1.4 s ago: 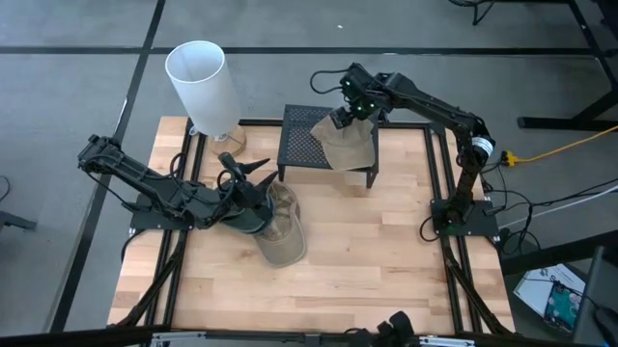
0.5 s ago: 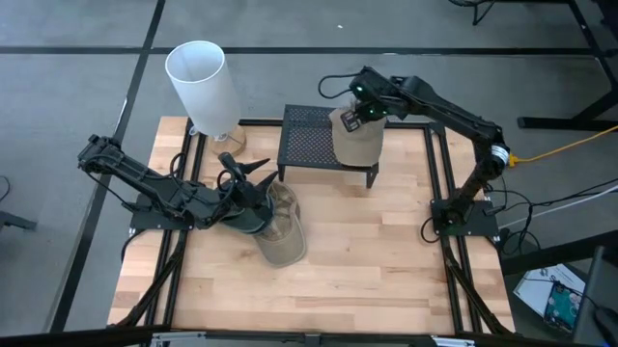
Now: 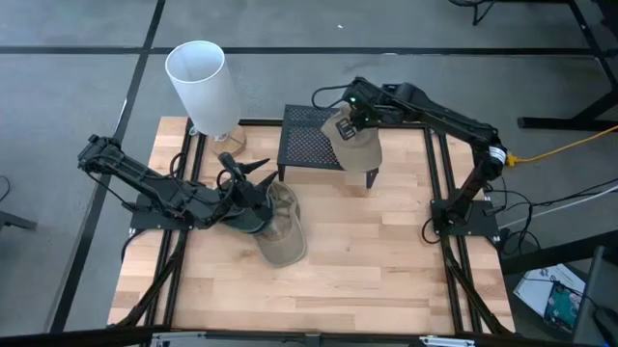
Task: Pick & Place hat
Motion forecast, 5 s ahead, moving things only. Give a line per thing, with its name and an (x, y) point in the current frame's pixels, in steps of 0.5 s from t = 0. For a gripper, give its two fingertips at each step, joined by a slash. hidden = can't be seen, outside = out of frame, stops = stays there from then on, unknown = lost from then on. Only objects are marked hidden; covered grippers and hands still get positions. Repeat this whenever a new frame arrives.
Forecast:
beige baseball cap: (279, 224) (279, 224) (279, 224) (279, 224) (279, 224) (279, 224) (279, 224) (279, 224) (281, 224) (285, 243) (280, 266)
dark green baseball cap: (238, 204) (238, 204) (238, 204) (238, 204) (238, 204) (238, 204) (238, 204) (238, 204) (238, 204) (245, 220) (252, 237)
robot's left gripper: (270, 160)/(278, 171) (270, 160)/(278, 171) (270, 160)/(278, 171) (276, 169)/(282, 181) (286, 200)/(287, 212) (279, 216)/(279, 227) (271, 256)/(267, 265) (268, 253)/(264, 260) (271, 244)/(267, 250) (272, 253)/(271, 253) (270, 284)/(270, 285)
robot's right gripper: (355, 119)/(357, 118) (356, 122)/(360, 120) (356, 122)/(368, 114) (348, 154)/(359, 141) (359, 210)/(367, 194) (332, 267)/(336, 250) (318, 286)/(322, 271) (302, 294)/(305, 277) (297, 284)/(301, 267) (298, 284)/(301, 268) (295, 317)/(292, 298)

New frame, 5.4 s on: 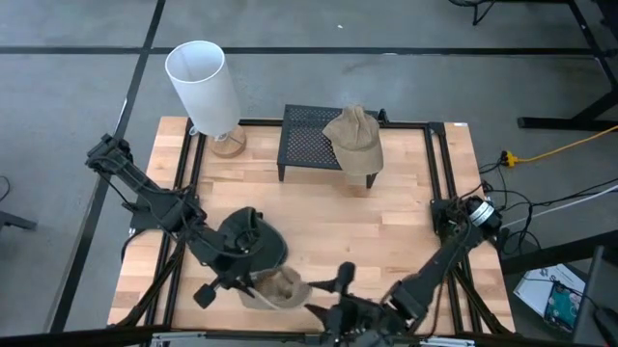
beige baseball cap: (274, 287) (278, 246) (278, 254) (271, 276) (269, 282) (270, 280) (305, 236) stops
robot's left gripper: (256, 295)/(256, 296) (269, 246)/(268, 247) (273, 260)/(272, 260) (256, 271)/(256, 271) (264, 282)/(264, 283) (268, 267)/(266, 271) (263, 243)/(260, 250) (283, 246)/(279, 252) (291, 253)/(284, 263) (291, 244)/(284, 253) (291, 238)/(283, 248)
robot's right gripper: (306, 305)/(309, 285) (320, 288)/(328, 270) (313, 296)/(318, 277) (304, 289)/(309, 270) (292, 291)/(293, 272) (299, 287)/(299, 285) (331, 252)/(331, 251) (340, 246)/(340, 246) (335, 237)/(335, 236) stops

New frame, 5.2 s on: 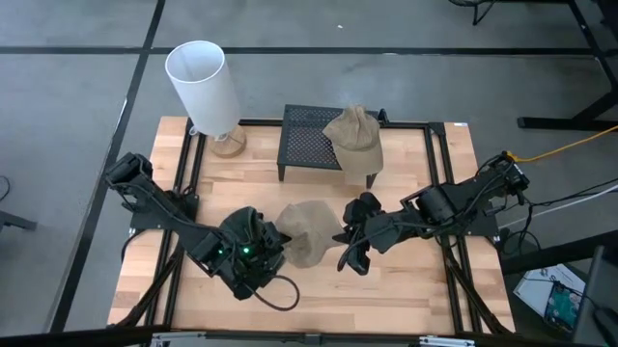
beige baseball cap: (308, 233) (306, 234) (302, 238) (300, 236) (297, 231) (294, 225) (292, 226) (284, 233) (276, 241) (278, 239) (285, 234)
robot's left gripper: (291, 238)/(284, 247) (290, 240)/(283, 249) (286, 249)/(279, 258) (289, 242)/(284, 250) (283, 246)/(283, 246) (263, 252)/(263, 252) (270, 263)/(269, 266) (269, 248)/(266, 260) (265, 260)/(259, 271) (259, 262)/(256, 275) (258, 264)/(254, 278)
robot's right gripper: (334, 238)/(334, 237) (331, 239)/(332, 238) (329, 243)/(329, 242) (325, 243)/(325, 241) (324, 238)/(324, 237) (322, 227)/(322, 226) (321, 228)/(322, 227) (315, 241)/(315, 240) (300, 250)/(300, 249) (299, 253)/(299, 252) (305, 245)/(305, 243)

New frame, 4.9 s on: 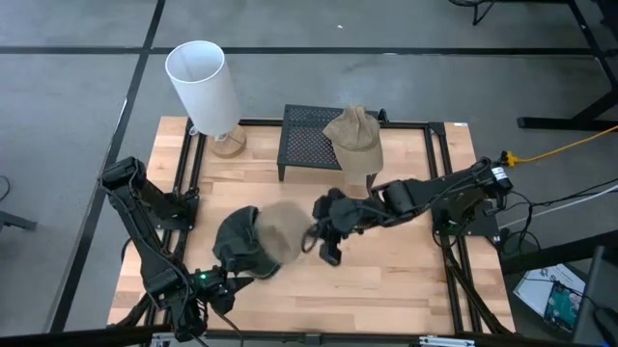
beige baseball cap: (285, 232) (286, 240) (289, 295) (280, 318) (270, 318) (276, 323) (269, 319) (259, 307) (270, 313) (272, 267) (271, 242)
robot's left gripper: (257, 265)/(254, 278) (262, 263)/(259, 279) (246, 243)/(245, 261) (277, 292)/(266, 311) (271, 337)/outside outside outside outside (250, 320)/(229, 335) (246, 284)/(236, 305) (256, 281)/(248, 301)
robot's right gripper: (309, 237)/(309, 235) (307, 245)/(307, 243) (327, 290)/(326, 289) (320, 307)/(320, 306) (316, 301)/(315, 300) (316, 303)/(316, 302) (320, 307)/(318, 306) (295, 269)/(295, 268) (313, 298)/(312, 297) (306, 260)/(306, 259) (300, 236)/(300, 235)

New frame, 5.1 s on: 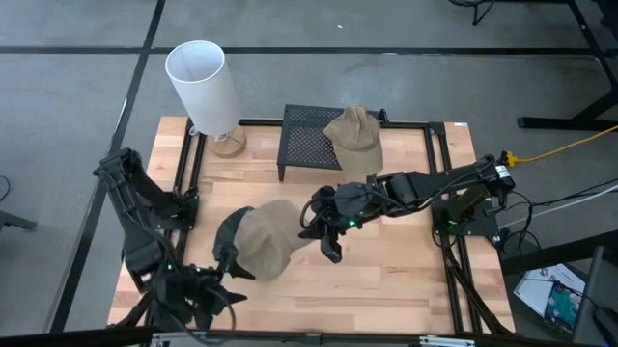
beige baseball cap: (271, 239) (271, 239) (270, 238) (269, 239) (274, 241) (276, 246) (277, 251) (257, 271) (239, 294) (258, 291) (257, 287)
robot's left gripper: (255, 277)/(248, 296) (259, 269)/(251, 280) (255, 259)/(246, 267) (255, 258)/(253, 260) (251, 265)/(250, 267) (252, 276)/(251, 277) (251, 271)/(250, 272) (247, 275)/(246, 276) (252, 272)/(251, 273) (257, 270)/(256, 271) (257, 269)/(257, 270)
robot's right gripper: (300, 235)/(300, 234) (300, 235)/(300, 234) (298, 235)/(298, 234) (298, 236)/(298, 235) (306, 235)/(306, 233) (315, 231)/(315, 228) (316, 240)/(317, 224) (322, 241)/(325, 217) (297, 257)/(296, 230) (272, 272)/(266, 245) (260, 273)/(254, 245)

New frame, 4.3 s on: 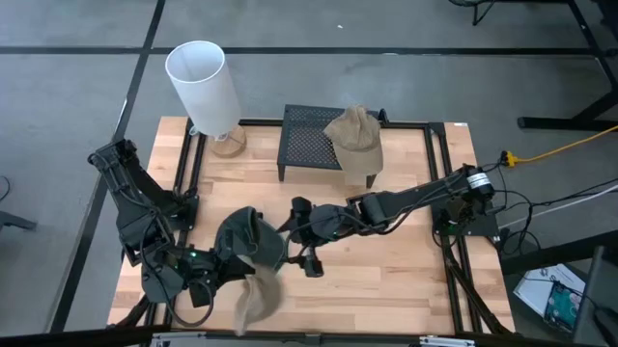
beige baseball cap: (258, 293) (258, 289) (257, 285) (257, 280) (254, 270) (257, 271) (261, 271) (265, 270) (276, 264) (303, 239) (338, 177)
robot's left gripper: (255, 272)/(254, 273) (257, 271)/(256, 272) (264, 261)/(263, 262) (274, 250)/(273, 251) (275, 253)/(274, 255) (274, 253)/(273, 255) (273, 252)/(272, 254) (273, 262)/(270, 265) (260, 239)/(255, 246) (254, 247)/(249, 255) (264, 252)/(260, 259)
robot's right gripper: (281, 260)/(278, 233) (264, 274)/(258, 246) (261, 277)/(253, 250) (264, 283)/(253, 256) (258, 266)/(256, 260) (260, 263)/(260, 262) (262, 263)/(262, 262) (265, 263)/(265, 263) (278, 260)/(278, 260) (301, 231)/(301, 231) (351, 170)/(351, 169)

